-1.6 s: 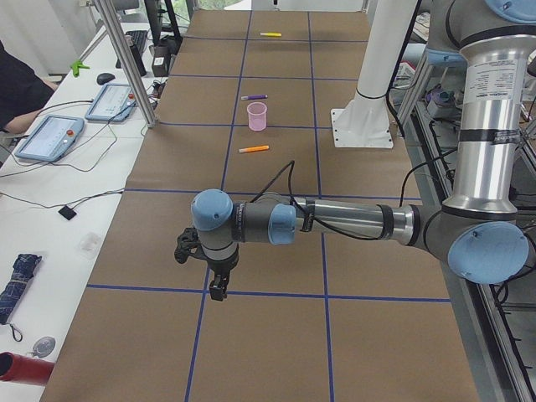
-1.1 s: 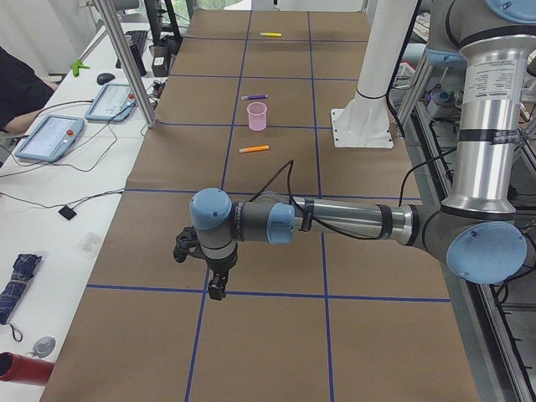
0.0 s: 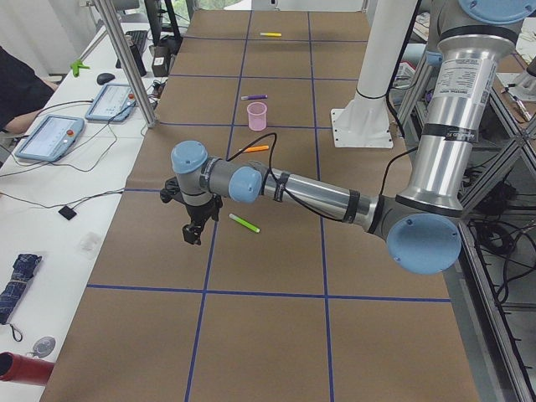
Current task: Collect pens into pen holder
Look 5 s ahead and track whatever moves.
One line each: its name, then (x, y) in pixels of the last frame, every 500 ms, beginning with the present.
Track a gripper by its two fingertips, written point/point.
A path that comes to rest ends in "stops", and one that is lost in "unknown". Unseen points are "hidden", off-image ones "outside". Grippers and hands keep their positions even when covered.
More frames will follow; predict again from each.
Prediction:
green pen: (245, 223) (245, 223) (245, 223) (245, 223) (245, 223) (245, 223) (245, 223) (245, 223) (246, 222) (243, 204) (237, 171)
robot's left gripper: (199, 242)/(215, 221) (203, 228)/(219, 208) (218, 220)/(230, 201) (228, 225)/(239, 207) (232, 224)/(243, 208) (232, 224)/(241, 211) (234, 225)/(242, 213) (235, 224)/(242, 214) (237, 222)/(240, 217) (238, 215)/(240, 212) (232, 179)/(234, 176)

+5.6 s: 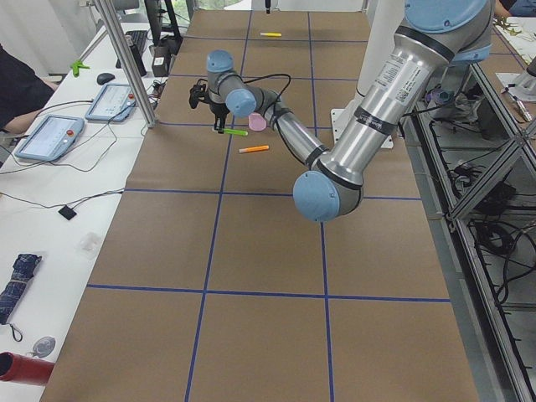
green pen: (230, 131) (228, 120) (225, 108) (224, 106) (224, 105) (224, 105) (223, 104) (223, 103) (227, 100) (234, 98) (241, 101)
yellow pen: (271, 34) (271, 34) (271, 34) (271, 34) (271, 34) (271, 34) (270, 34) (268, 33) (261, 28) (253, 23) (251, 20)
robot's left gripper: (222, 135)/(222, 132) (215, 114)/(216, 111) (216, 109)/(216, 106) (216, 108)/(216, 105) (216, 109)/(216, 105) (216, 108)/(216, 105) (216, 108)/(216, 104) (216, 107)/(216, 104) (216, 103)/(216, 100) (228, 97)/(228, 94) (238, 98)/(238, 95)
robot's right gripper: (268, 16)/(269, 9) (268, 23)/(269, 17) (265, 29)/(267, 23) (264, 32)/(265, 26) (265, 36)/(266, 29) (266, 39)/(267, 32) (267, 39)/(267, 36) (265, 38)/(265, 36) (256, 33)/(256, 31) (247, 26)/(247, 25) (245, 22)/(245, 21)

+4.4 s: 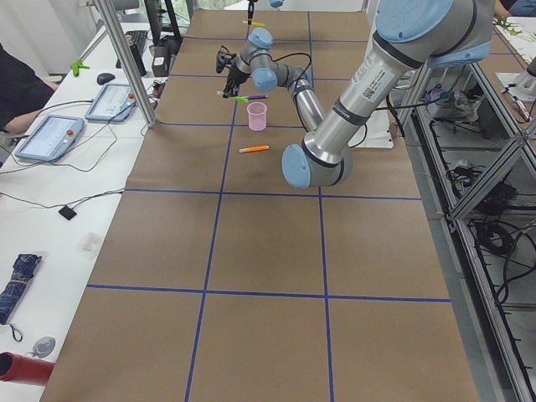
green pen: (232, 97) (239, 100) (246, 103) (250, 108) (254, 113) (256, 116) hidden hidden hidden hidden hidden
robot's left gripper: (225, 98)/(225, 95) (236, 98)/(236, 95) (239, 104)/(240, 101) (241, 106)/(242, 103) (244, 103)/(247, 88) (237, 111)/(239, 96) (240, 130)/(240, 116) (244, 146)/(243, 132) (245, 152)/(243, 140) (245, 154)/(244, 144) (246, 155)/(246, 147)

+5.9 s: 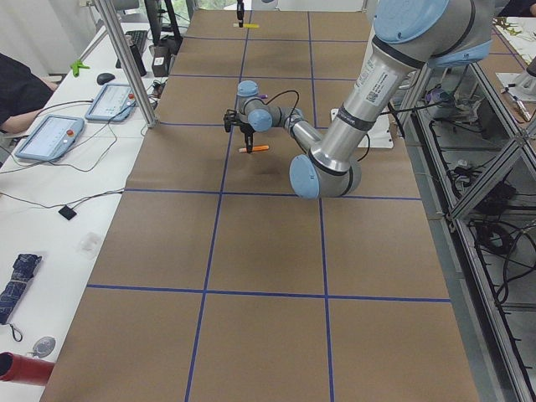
orange pen: (254, 149) (253, 144) (249, 132) (243, 118) (238, 106) (232, 95) (231, 94) (231, 95) stops
yellow pen: (246, 25) (246, 25) (245, 30) (243, 40) (242, 57) (240, 74) (242, 83) (245, 91) (249, 100) (253, 108) (256, 116)
robot's left gripper: (249, 153)/(249, 147) (249, 150)/(249, 147) (244, 133)/(244, 130) (237, 120)/(237, 117) (229, 105)/(229, 102) (225, 97)/(225, 93) (225, 96)/(225, 93) (225, 97)/(225, 94) stops
robot's right gripper: (241, 30)/(242, 29) (241, 29)/(241, 28) (240, 31)/(241, 30) (238, 44)/(239, 43) (244, 67)/(245, 66) (245, 81)/(245, 80) (243, 89)/(243, 88) (241, 93)/(241, 91) (242, 98)/(243, 96) (245, 102)/(245, 100) (247, 103)/(247, 95)

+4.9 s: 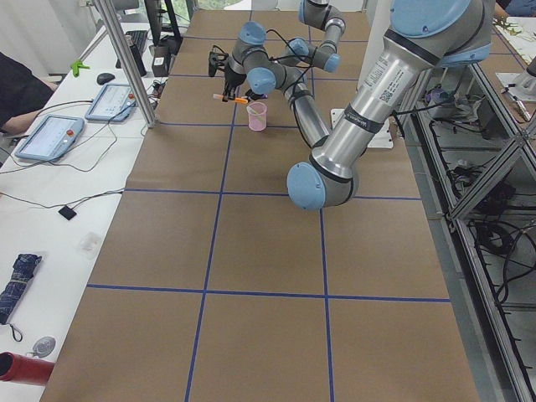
orange pen: (230, 99) (226, 96) (226, 93) (231, 89) (235, 92) (238, 96) (242, 99) (247, 105) (252, 111) (255, 114) (255, 115)
robot's left gripper: (224, 102)/(225, 98) (220, 100)/(220, 97) (219, 95)/(219, 92) (226, 90)/(226, 87) (235, 89)/(235, 86) (236, 94)/(236, 92) (238, 100)/(238, 98) (243, 102)/(243, 99) (245, 103)/(245, 97) (246, 99)/(247, 84) (236, 94)/(238, 80)
robot's right gripper: (246, 103)/(246, 97) (245, 97)/(246, 88) (242, 84)/(244, 75) (242, 88)/(246, 78) (242, 93)/(244, 82) (242, 96)/(243, 86) (242, 97)/(243, 87) (244, 98)/(245, 88) (245, 100)/(246, 90) (247, 102)/(248, 92) (248, 103)/(249, 94)

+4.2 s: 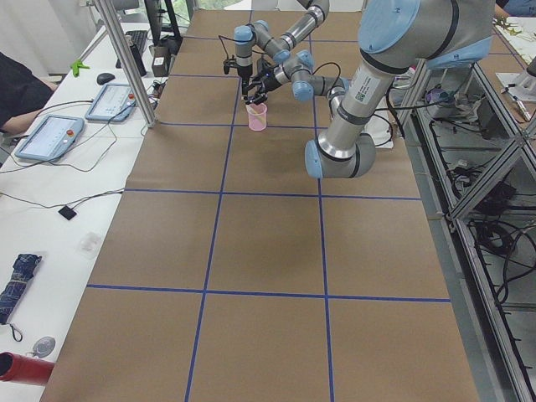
purple pen: (254, 97) (254, 97) (254, 97) (254, 97) (253, 96) (252, 95) (251, 95) (241, 83) (239, 82) (241, 86) (244, 91)
robot's left gripper: (246, 103)/(245, 92) (243, 93)/(245, 79) (231, 97)/(234, 83) (226, 99)/(229, 84) (226, 99)/(228, 84) (225, 100)/(227, 85) (223, 104)/(226, 89) (217, 127)/(221, 112) (216, 151)/(222, 137) (214, 156)/(220, 142) (213, 159)/(219, 145)
robot's right gripper: (246, 101)/(247, 91) (248, 102)/(248, 93) (249, 103)/(249, 95) (250, 104)/(251, 98) (251, 103)/(251, 99) (251, 101)/(251, 99) (248, 98)/(248, 96) (239, 88)/(239, 87) (228, 78)/(228, 76) (235, 86)/(235, 84) (240, 93)/(240, 91)

